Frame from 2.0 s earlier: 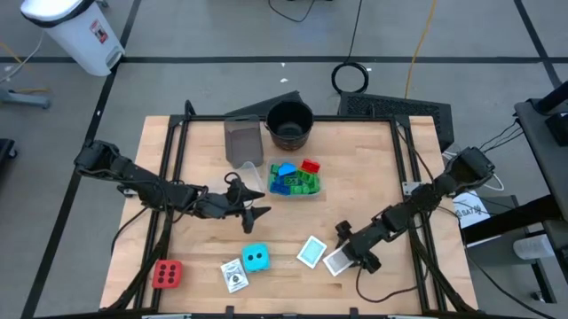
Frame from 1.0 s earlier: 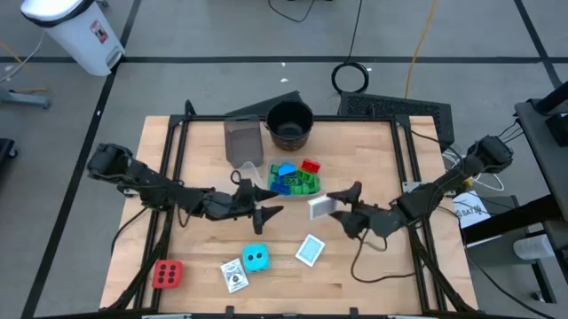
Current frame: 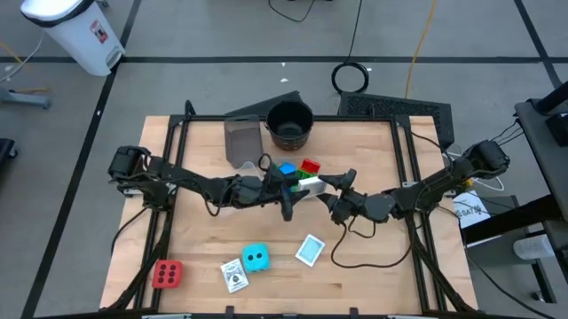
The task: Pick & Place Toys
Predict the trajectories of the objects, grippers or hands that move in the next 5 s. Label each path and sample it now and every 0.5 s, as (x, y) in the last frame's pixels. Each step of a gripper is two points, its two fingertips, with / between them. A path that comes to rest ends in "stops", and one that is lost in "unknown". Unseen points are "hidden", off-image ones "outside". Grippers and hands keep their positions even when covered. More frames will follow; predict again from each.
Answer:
gray playing card box: (311, 186) (295, 158) (240, 133) hidden hidden hidden hidden (242, 136) stops
light blue playing card box: (310, 250) (310, 250) (310, 250) (310, 250) (310, 250) (310, 250) (310, 250) (310, 250) (310, 247) (314, 231) (315, 225)
robot's left gripper: (304, 179)/(309, 190) (291, 163)/(293, 166) (237, 136)/(240, 139) (239, 134)/(241, 137) (241, 129)/(246, 141) (238, 122)/(245, 137) (252, 126)/(262, 141) (257, 153)/(263, 168) (254, 156)/(259, 170) stops
robot's right gripper: (315, 190)/(319, 177) (313, 197)/(321, 176) (320, 182)/(328, 164) (322, 172)/(329, 156) (322, 172)/(328, 157) (322, 172)/(328, 157) (322, 172)/(328, 157) (319, 207)/(318, 190) (313, 251)/(310, 243) (319, 216)/(319, 216) (321, 209)/(321, 209)

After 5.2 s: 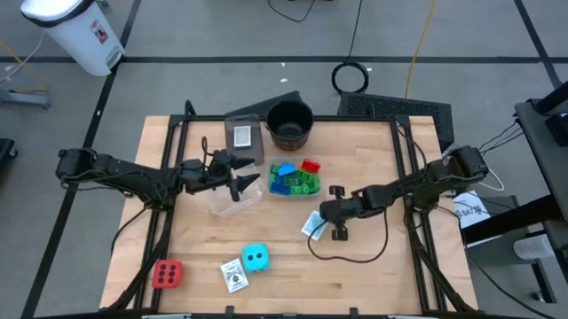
light blue playing card box: (315, 225) (324, 252) (323, 252) (322, 252) (315, 238) (309, 228) (311, 232) (321, 251) stops
robot's right gripper: (324, 218)/(324, 218) (321, 244)/(321, 244) (319, 256)/(311, 240) (325, 252)/(316, 232) (313, 242)/(307, 222) (314, 229)/(306, 211) (324, 239)/(316, 222) (327, 255)/(318, 237) (326, 255)/(319, 235) (330, 261)/(324, 240) (329, 262)/(322, 242)

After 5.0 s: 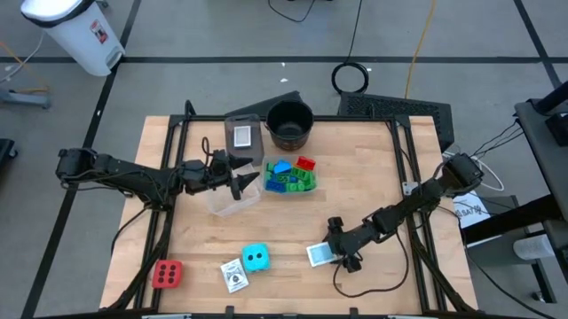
light blue playing card box: (322, 253) (319, 246) (319, 216) (318, 192) (316, 192) hidden hidden hidden hidden hidden hidden
robot's left gripper: (253, 159)/(259, 172) (256, 163)/(261, 173) (287, 175)/(291, 191) (313, 184)/(318, 201) (313, 189)/(314, 192) (282, 157)/(285, 160) (245, 133)/(247, 136) (241, 132)/(243, 135) (239, 130)/(240, 134) (242, 130)/(244, 139) (240, 122)/(244, 139)
robot's right gripper: (329, 262)/(322, 242) (326, 254)/(320, 238) (323, 203)/(325, 189) (323, 197)/(326, 184) (320, 202)/(323, 187) (319, 206)/(323, 188) (321, 207)/(321, 202) (324, 197)/(324, 197) stops

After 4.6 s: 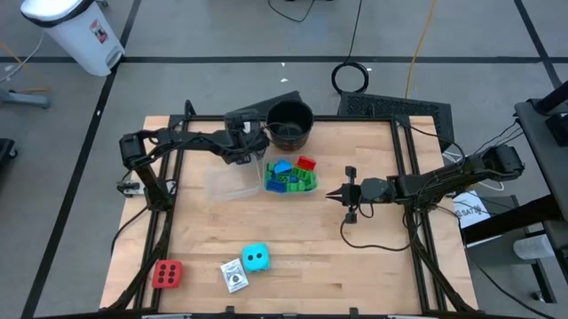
white playing card box: (234, 276) (234, 276) (234, 276) (238, 276) (242, 276) (257, 264) (273, 253) (269, 254) (266, 254) (267, 254) (277, 260)
turquoise foam die: (256, 257) (256, 257) (256, 257) (257, 256) (260, 254) (274, 241) (290, 227) (285, 225) (275, 224) (268, 224) (270, 228)
robot's left gripper: (240, 127)/(243, 139) (240, 121)/(245, 139) (238, 129)/(250, 147) (256, 229)/(254, 254) (231, 276)/(232, 287) (261, 257)/(262, 259) (287, 239)/(288, 247) (290, 225)/(291, 229) (247, 236)/(247, 237) (251, 250)/(251, 251) (260, 254)/(260, 255)

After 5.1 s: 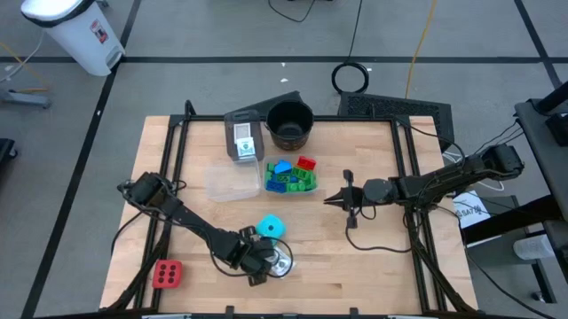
white playing card box: (280, 261) (289, 268) (293, 262) (297, 256) (302, 249) (310, 234) (308, 228) (304, 218) (302, 220) (306, 232) (310, 244)
robot's left gripper: (264, 257)/(264, 259) (279, 264)/(279, 265) (285, 255)/(285, 255) (294, 230)/(294, 230) (293, 226)/(293, 228) stops
robot's right gripper: (323, 200)/(323, 200) (323, 205)/(323, 205) (306, 255)/(306, 255) (300, 262)/(300, 262) (316, 236)/(316, 236) (323, 224)/(323, 218) (314, 249)/(311, 228) (314, 240)/(312, 221) (306, 232)/(306, 214) (329, 267)/(321, 252) (320, 259)/(310, 241)

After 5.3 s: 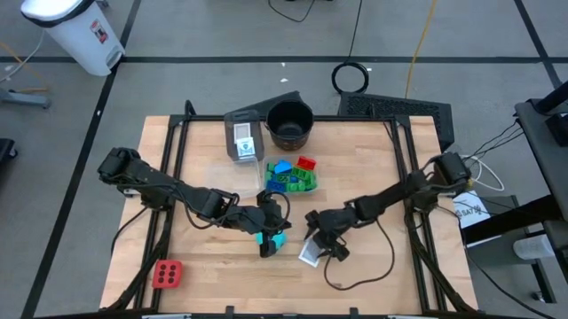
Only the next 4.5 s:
white playing card box: (312, 252) (313, 253) (314, 254) (314, 255) (309, 246) (304, 238) (297, 237) (299, 232) (299, 231) (304, 227)
robot's right gripper: (316, 255)/(304, 239) (309, 247)/(303, 230) (315, 262)/(303, 242) (323, 264)/(309, 245) (314, 252)/(303, 232) (311, 246)/(299, 226) (313, 244)/(303, 225) (312, 246)/(303, 225) (305, 237)/(301, 226) (302, 232)/(302, 230)

